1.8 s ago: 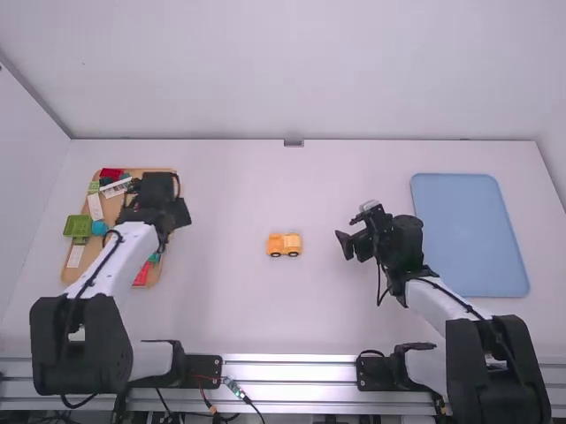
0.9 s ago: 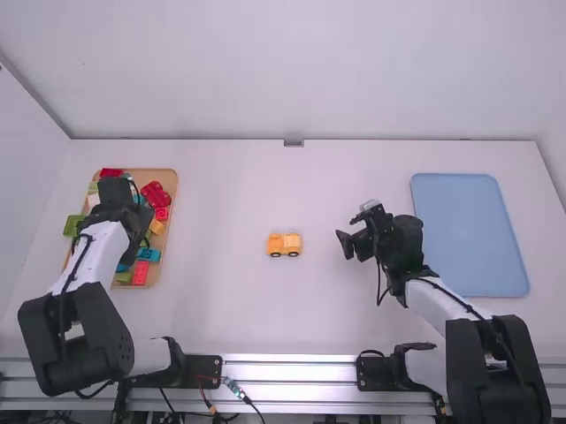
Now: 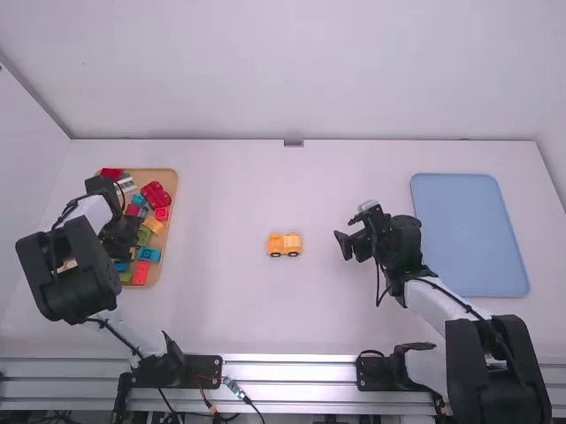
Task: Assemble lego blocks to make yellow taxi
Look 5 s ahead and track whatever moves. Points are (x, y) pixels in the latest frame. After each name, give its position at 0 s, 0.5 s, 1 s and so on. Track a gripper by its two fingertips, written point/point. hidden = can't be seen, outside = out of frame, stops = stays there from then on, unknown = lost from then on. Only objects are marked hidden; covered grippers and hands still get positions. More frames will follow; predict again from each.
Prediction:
robot's left gripper: (126, 259)/(133, 236) (126, 264)/(131, 244) (124, 261)/(128, 242) (119, 247)/(126, 226) (120, 248)/(128, 226) (123, 251)/(129, 231) (120, 262)/(125, 238) (128, 275)/(130, 251) (128, 271)/(129, 257) (128, 267)/(128, 262) (125, 259)/(127, 251)

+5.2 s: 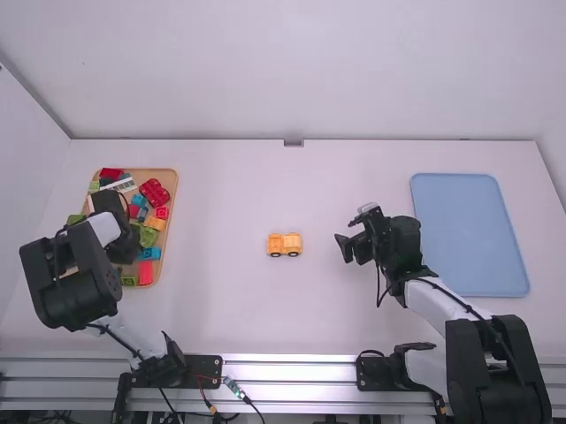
robot's left gripper: (126, 257)/(128, 249) (120, 247)/(123, 239) (157, 240)/(162, 234) (209, 238)/(212, 230) (223, 242)/(225, 234) (226, 247)/(229, 239) (228, 249)/(230, 241) (234, 249)/(237, 241) (236, 248)/(238, 240) (236, 256)/(243, 227) (214, 254)/(235, 227)

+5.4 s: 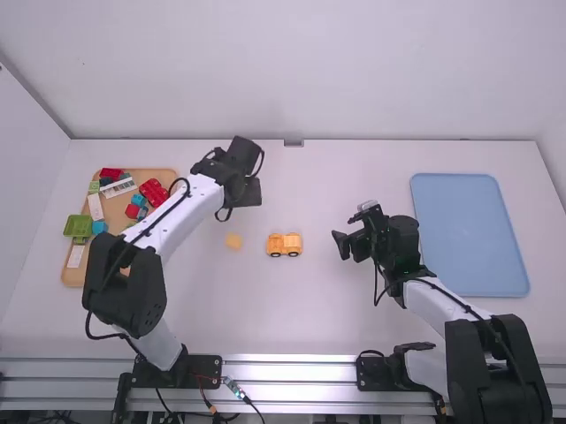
robot's left gripper: (212, 197)/(248, 194) (208, 176)/(239, 195) (218, 202)/(225, 232) (241, 219)/(240, 253) (235, 221)/(230, 252) (238, 224)/(230, 255) (241, 227)/(236, 251) (243, 230)/(239, 248) (242, 225)/(240, 250) (238, 220)/(237, 242) (238, 226)/(237, 242)
robot's right gripper: (333, 232)/(364, 217) (333, 232)/(363, 217) (331, 229)/(361, 213) (319, 238)/(343, 213) (318, 239)/(340, 212) stops

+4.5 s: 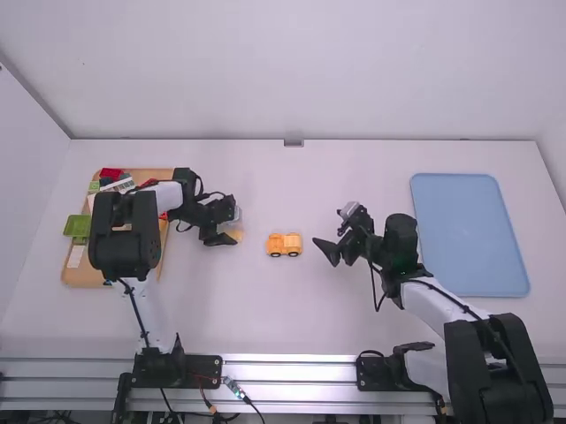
small yellow lego brick: (235, 236) (235, 235) (236, 233) (243, 238) (251, 242) (253, 239) (254, 232) (267, 237) (273, 239) stops
robot's left gripper: (238, 220)/(237, 242) (238, 226)/(237, 242) (238, 229)/(237, 239) (241, 234)/(240, 239) (250, 237)/(249, 244) (249, 236)/(250, 244) (253, 228)/(254, 235) (273, 235)/(273, 243) stops
robot's right gripper: (314, 238)/(337, 212) (314, 238)/(337, 212) (314, 238)/(337, 212) (314, 243)/(335, 214) (315, 245)/(332, 216) (312, 247)/(322, 217) (298, 257)/(297, 225) (293, 259)/(294, 229) (286, 260)/(286, 230) (286, 255)/(287, 236) (286, 255)/(287, 237)

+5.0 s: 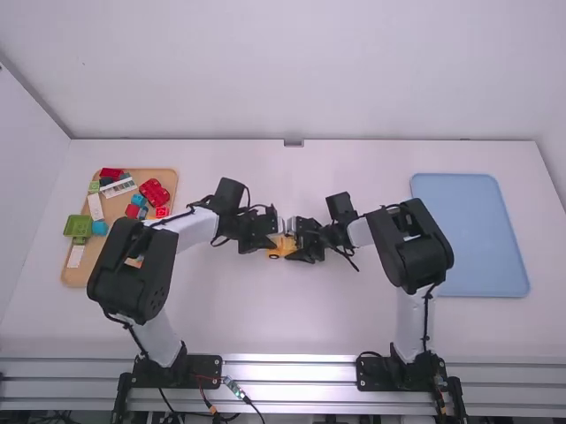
robot's left gripper: (275, 236)/(275, 243) (276, 240)/(275, 248) (277, 243)/(277, 250) (276, 239)/(276, 246) (275, 241)/(275, 248) (277, 237)/(277, 253) (276, 232)/(276, 264) (275, 219)/(275, 251) (278, 226)/(274, 259) (272, 222)/(273, 251) (277, 241)/(277, 241)

